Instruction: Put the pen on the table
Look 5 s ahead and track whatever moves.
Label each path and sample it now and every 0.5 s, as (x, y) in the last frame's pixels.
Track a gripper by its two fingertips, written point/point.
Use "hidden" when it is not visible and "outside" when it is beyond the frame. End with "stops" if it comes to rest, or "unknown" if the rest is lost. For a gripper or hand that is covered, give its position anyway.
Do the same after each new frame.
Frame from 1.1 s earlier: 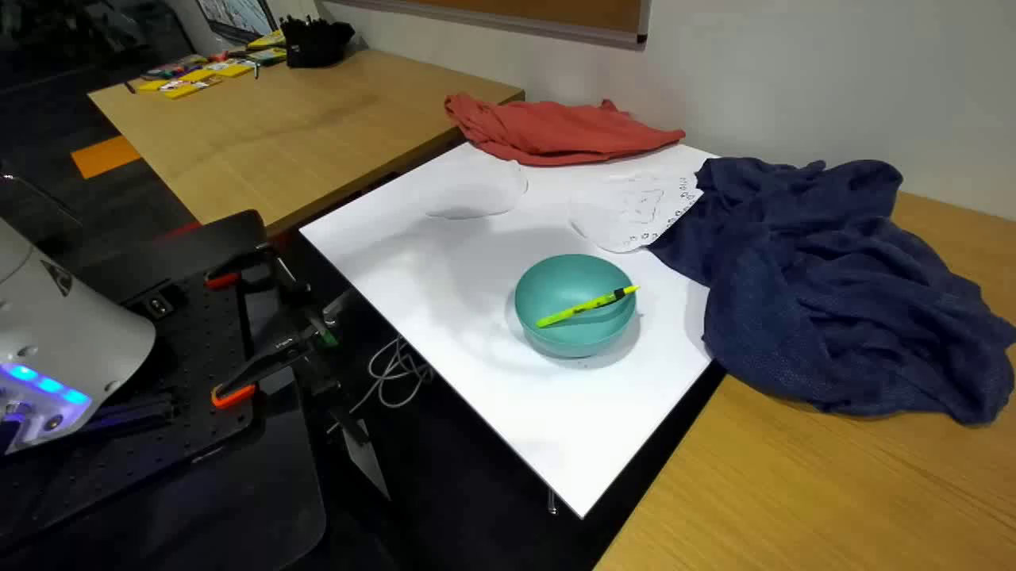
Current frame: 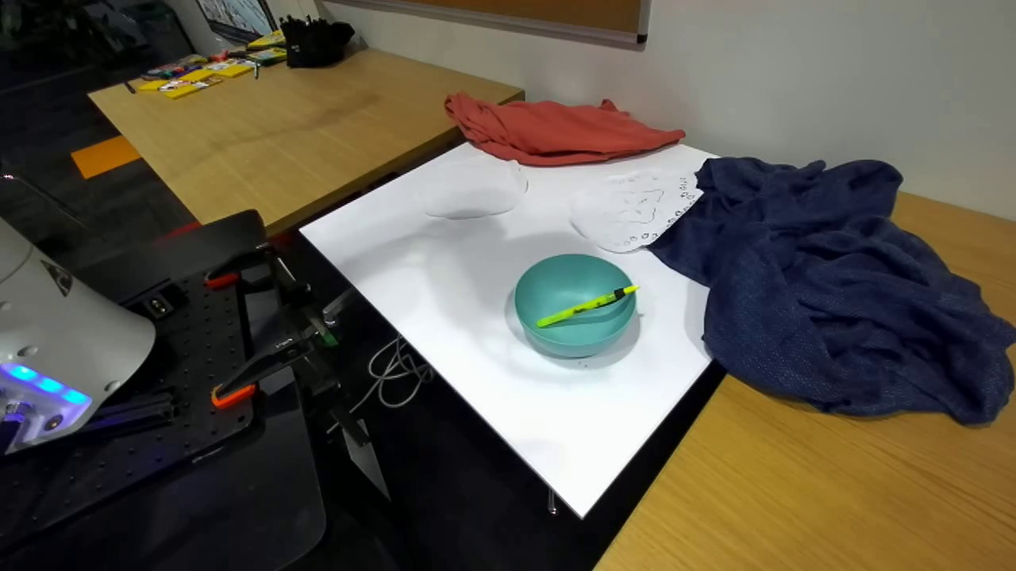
yellow-green highlighter pen: (587, 306) (587, 306) (587, 306) (587, 306) (587, 306) (587, 306) (587, 306) (587, 306) (587, 306) (590, 300) (603, 271)
gripper: outside outside (496, 116)/(491, 73) (540, 206)/(536, 160) (575, 249)/(569, 203) (582, 258)/(575, 212) (580, 291)/(574, 246) (597, 313)/(588, 270) (602, 319)/(596, 290) (605, 309)/(604, 302) (621, 275)/(618, 269)

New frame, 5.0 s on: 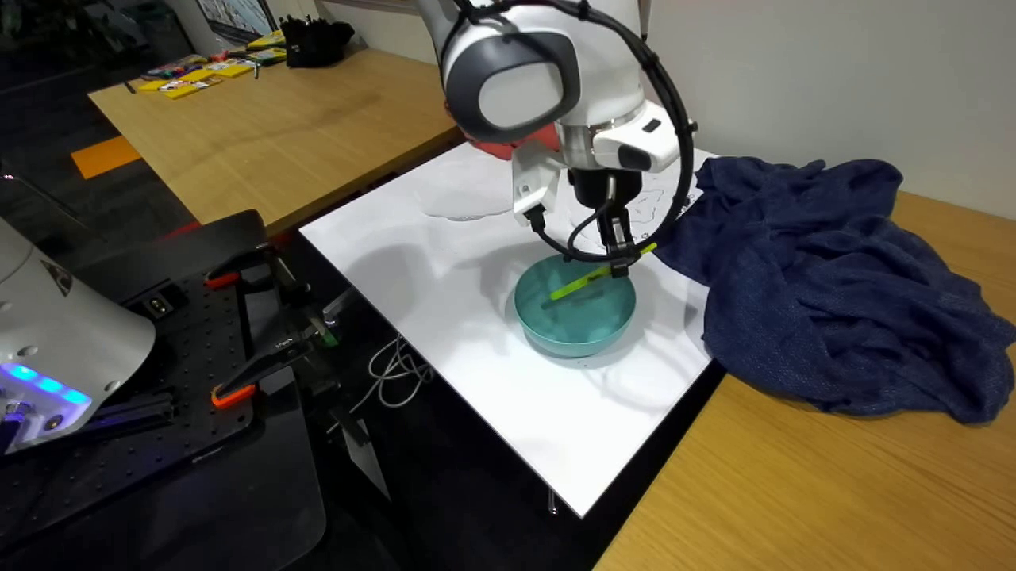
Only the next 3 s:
yellow-green highlighter pen: (603, 271) (571, 207) (542, 186) (538, 210) (538, 228) (541, 236) (543, 241)
gripper: (621, 275)/(618, 269) (589, 197)/(585, 191) (553, 171)/(548, 167) (556, 202)/(551, 198) (558, 221)/(550, 214) (576, 196)/(548, 181) (573, 165)/(537, 150)

